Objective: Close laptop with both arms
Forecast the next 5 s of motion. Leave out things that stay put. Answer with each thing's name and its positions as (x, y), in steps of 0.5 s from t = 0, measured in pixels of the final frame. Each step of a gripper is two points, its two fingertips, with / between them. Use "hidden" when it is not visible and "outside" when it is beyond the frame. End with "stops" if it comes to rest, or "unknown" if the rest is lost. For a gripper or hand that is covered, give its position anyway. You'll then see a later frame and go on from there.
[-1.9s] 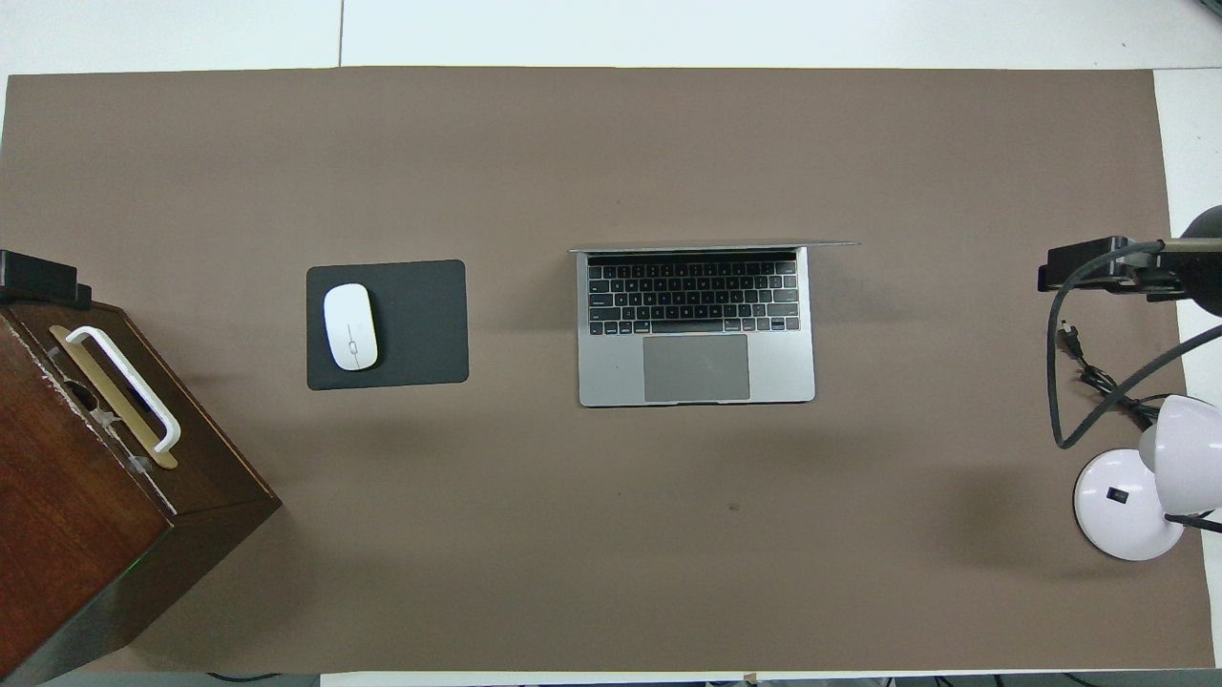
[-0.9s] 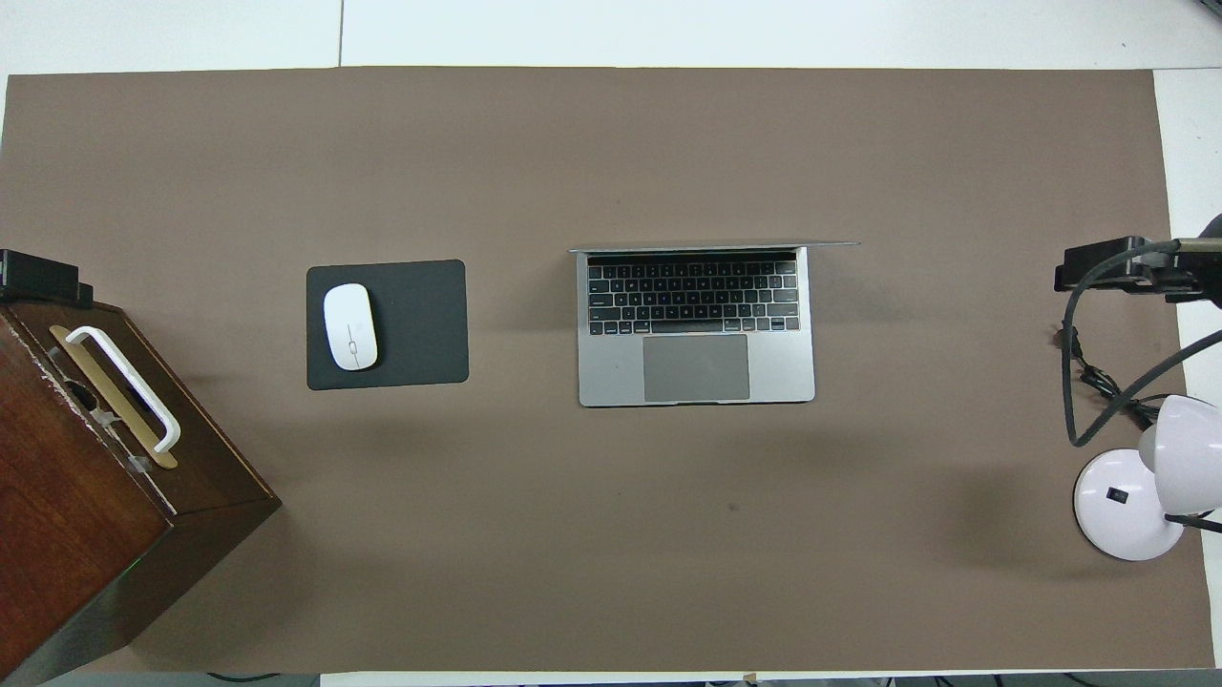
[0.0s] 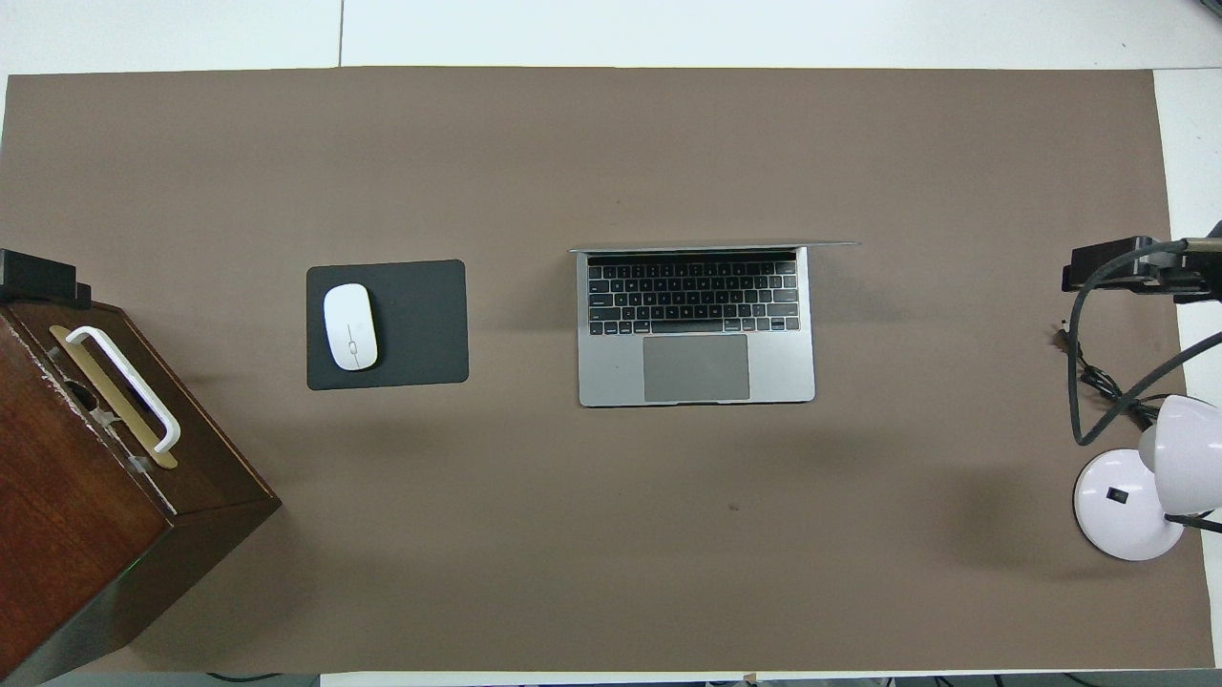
robot's left gripper: (75, 296)/outside (74, 296)/outside (43, 299)/(36, 300) (43, 288)/(42, 289) (70, 249)/(69, 249) (208, 229)/(207, 229) (341, 247)/(341, 247) (441, 292)/(440, 292) (503, 313)/(502, 313) (552, 339)/(551, 339) (590, 363)/(589, 362)
robot's right gripper: (1176, 288)/(1071, 277) (1178, 288)/(1073, 277) (1185, 286)/(1080, 275) (1207, 278)/(1101, 268) (1219, 251)/(1113, 241) outside/(1125, 221) (1214, 212)/(1128, 208) (1157, 159)/(1155, 159) (1133, 89)/(1132, 89) (1008, 42)/(1007, 42) (819, 71)/(818, 70)

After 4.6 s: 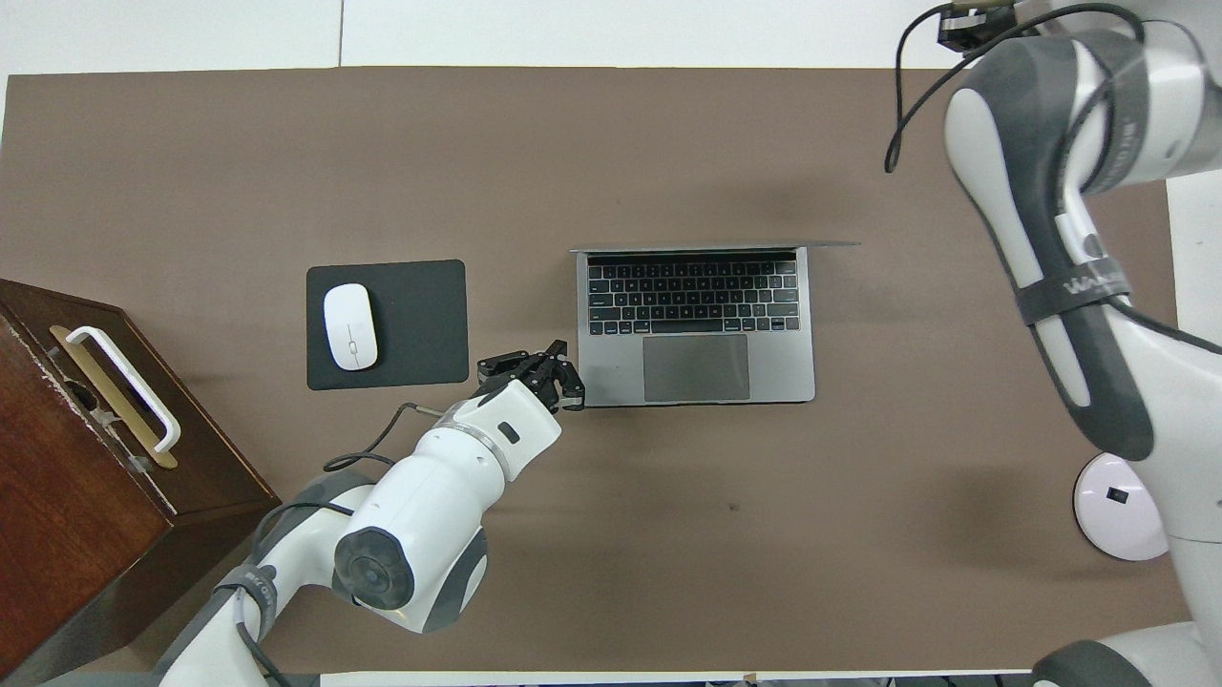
robot's left gripper: (565, 344)/(564, 344) (592, 366)/(591, 365) (602, 379)/(601, 379) stops
robot's right gripper: (963, 44)/(962, 44) (773, 91)/(772, 91) (692, 139)/(692, 138) (680, 180)/(679, 180) (675, 242)/(675, 242) (683, 301)/(682, 300) (685, 323)/(684, 323) (690, 336)/(689, 336) (695, 347)/(694, 347) (706, 334)/(705, 334) (855, 241)/(855, 241)

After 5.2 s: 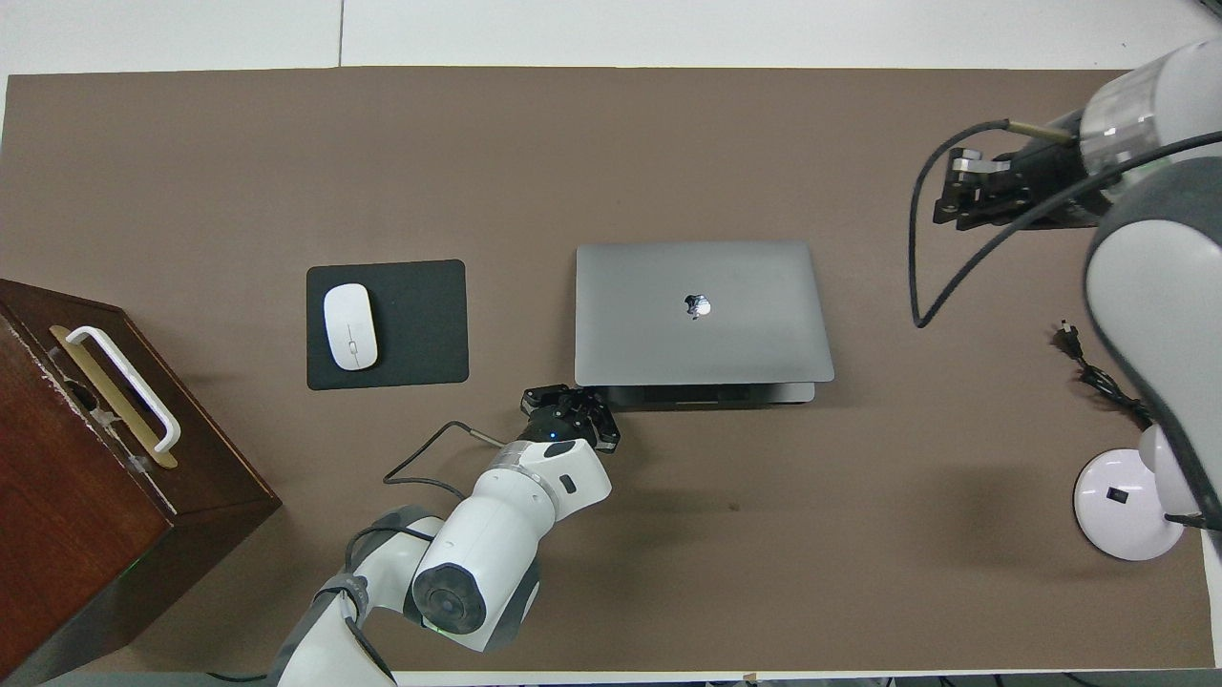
robot's left gripper: (597, 380)/(596, 380) (587, 374)/(586, 374) (570, 371)/(569, 371) (533, 383)/(532, 383) (457, 372)/(456, 372) (353, 362)/(353, 362) (206, 355)/(202, 354) (149, 355)/(74, 350) (88, 327)/outside (73, 294)/outside (98, 296)/(0, 297)
robot's right gripper: (949, 218)/(934, 214) (1130, 220)/(1030, 214) (1182, 289)/(1072, 286) (1176, 292)/(1067, 289) (1179, 288)/(1070, 293) (1180, 287)/(1071, 292) (1180, 288)/(1071, 293) (1181, 286)/(1071, 291) (1186, 288)/(1077, 292) (1179, 296)/(1073, 298) (1181, 297)/(1075, 299)

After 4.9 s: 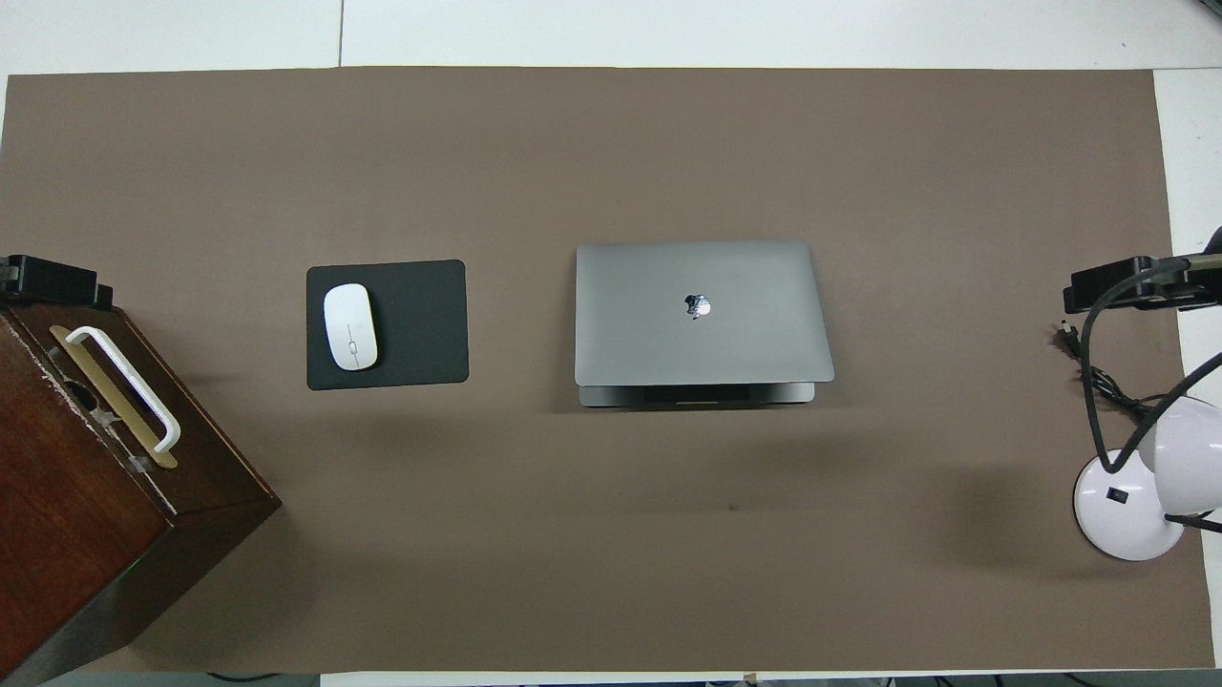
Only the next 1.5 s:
robot's right gripper: (1179, 296)/(1073, 299) (1183, 296)/(1078, 297) (1194, 297)/(1089, 296) (1203, 297)/(1098, 295)

